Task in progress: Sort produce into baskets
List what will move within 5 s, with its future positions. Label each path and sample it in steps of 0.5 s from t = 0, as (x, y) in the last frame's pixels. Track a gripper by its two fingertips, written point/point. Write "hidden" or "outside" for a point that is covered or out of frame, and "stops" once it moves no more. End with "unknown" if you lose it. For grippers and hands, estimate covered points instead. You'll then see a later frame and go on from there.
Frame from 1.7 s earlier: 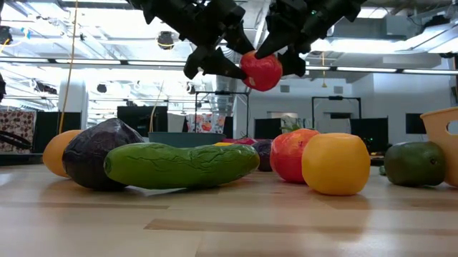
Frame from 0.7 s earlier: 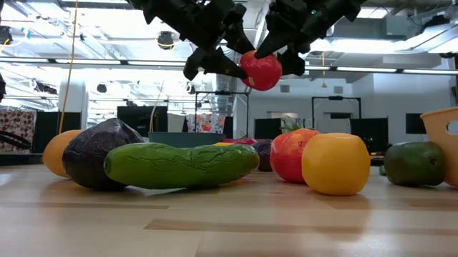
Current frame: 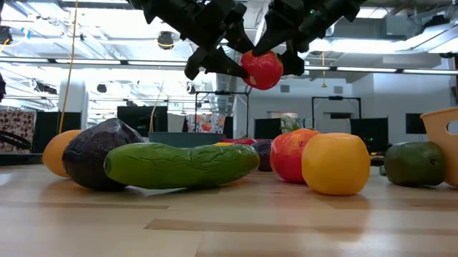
red apple: (262, 69) (231, 90) (199, 111) (171, 114) (144, 122) (139, 124) (138, 130) (137, 137) (136, 144) stops
robot's left gripper: (259, 58)/(249, 74) (243, 77)/(233, 91) (196, 106)/(189, 117) (170, 105)/(165, 115) (138, 115)/(135, 122) (138, 116)/(135, 123) (138, 115)/(135, 124) (139, 110)/(135, 120) (152, 98)/(155, 98) (125, 113)/(127, 105) (141, 123)/(138, 118)
robot's right gripper: (252, 55)/(260, 80) (271, 44)/(278, 65) (280, 53)/(289, 71) (279, 56)/(289, 74) stops

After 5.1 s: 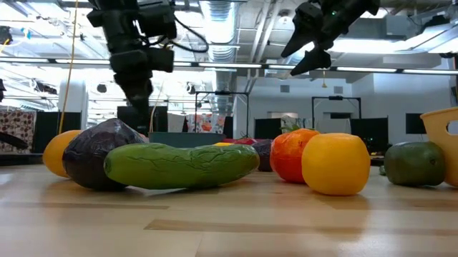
small light green vegetable: hidden hidden hidden hidden (203, 131) (206, 116) (200, 109) (195, 112) hidden hidden hidden
robot's left gripper: (151, 122)/(149, 117) (178, 145)/(181, 147) (176, 165)/(179, 170) (177, 168)/(179, 170) (192, 148)/(192, 149) (208, 110)/(208, 112) (195, 112)/(195, 114) (190, 113)/(191, 115) (191, 112)/(191, 117) (192, 112)/(190, 117) (195, 100)/(195, 102)
robot's right gripper: (280, 56)/(290, 75) (280, 53)/(288, 73) (280, 53)/(288, 73) (280, 53)/(288, 73) (280, 53)/(288, 73) (283, 56)/(291, 76) (289, 61)/(297, 80) (289, 61)/(297, 80) (289, 61)/(297, 80) (292, 70)/(297, 80) (304, 104)/(305, 104)

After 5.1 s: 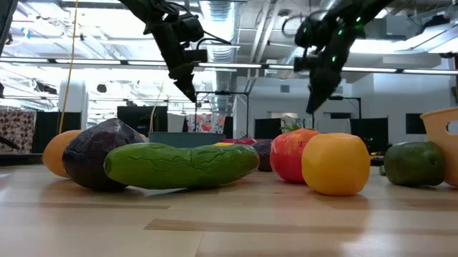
light green oblong gourd: hidden hidden hidden hidden (292, 119) (271, 110) (260, 105) hidden hidden hidden hidden
robot's left gripper: (194, 101)/(194, 102) (194, 101)/(194, 102) (194, 101)/(194, 102) (194, 101)/(194, 102) (194, 101)/(194, 102) (194, 101)/(194, 102) (196, 89)/(195, 87) (175, 81)/(174, 77) (161, 88)/(161, 84) (161, 94)/(162, 90) (161, 94)/(162, 91)
robot's right gripper: (308, 115)/(306, 114) (322, 150)/(313, 147) (330, 167)/(318, 162) (330, 166)/(322, 163) (314, 136)/(309, 135) (271, 118)/(272, 115) (262, 113)/(264, 110) (261, 113)/(264, 110) (278, 108)/(282, 105) (317, 123)/(325, 121) (346, 140)/(362, 136)

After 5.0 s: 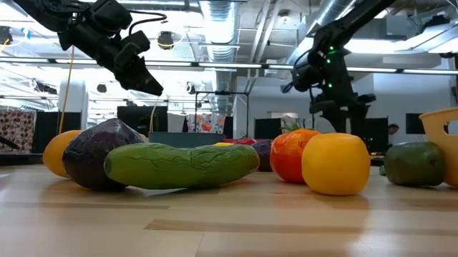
small dark green vegetable: (388, 171) (388, 171) (388, 171) (388, 171) hidden hidden hidden (379, 171) (328, 145) (277, 120) (226, 94)
robot's right gripper: (346, 140)/(362, 136) (364, 152)/(385, 147) (373, 157)/(395, 150) (369, 160)/(392, 152) (389, 177)/(413, 167) (382, 180)/(406, 171) (382, 179)/(395, 175) (384, 178)/(389, 177) (375, 165)/(380, 164) (332, 133)/(336, 132) (223, 100)/(226, 101)

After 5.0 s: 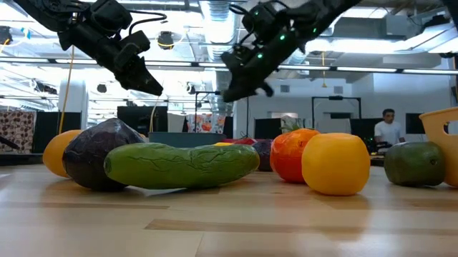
small dark green vegetable: (226, 94) (211, 107) hidden hidden hidden hidden hidden hidden hidden hidden hidden
robot's left gripper: (161, 94)/(162, 91) (159, 96)/(161, 93) (159, 96)/(160, 94) (135, 117)/(131, 114) (122, 136)/(115, 132) (111, 157)/(104, 154) (107, 162)/(103, 161) (109, 161)/(106, 161) (108, 161)/(108, 161) (133, 142)/(133, 142) (174, 112)/(174, 112)
robot's right gripper: (223, 100)/(226, 101) (206, 115)/(209, 116) (204, 112)/(210, 115) (203, 110)/(209, 114) (204, 105)/(210, 109) (204, 105)/(210, 109) (204, 106)/(210, 109) (204, 106)/(210, 110) (204, 106)/(210, 110) (209, 93)/(214, 97) (224, 78)/(229, 82)

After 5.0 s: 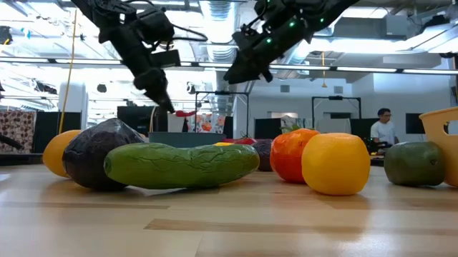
robot's left gripper: (174, 112)/(174, 112) (178, 105)/(178, 105) (176, 104)/(177, 105) (176, 103)/(179, 106) (176, 103)/(179, 106) (176, 103)/(179, 106) (177, 103)/(180, 105) (176, 104)/(178, 107) stops
robot's right gripper: (224, 78)/(229, 82) (228, 79)/(233, 84) (228, 80)/(233, 84) (228, 79)/(233, 84) (224, 76)/(233, 85) (218, 64)/(224, 75) (230, 26)/(221, 43) outside/(224, 10) (233, 4)/(216, 27) (222, 120)/(201, 116) (227, 142)/(206, 134)

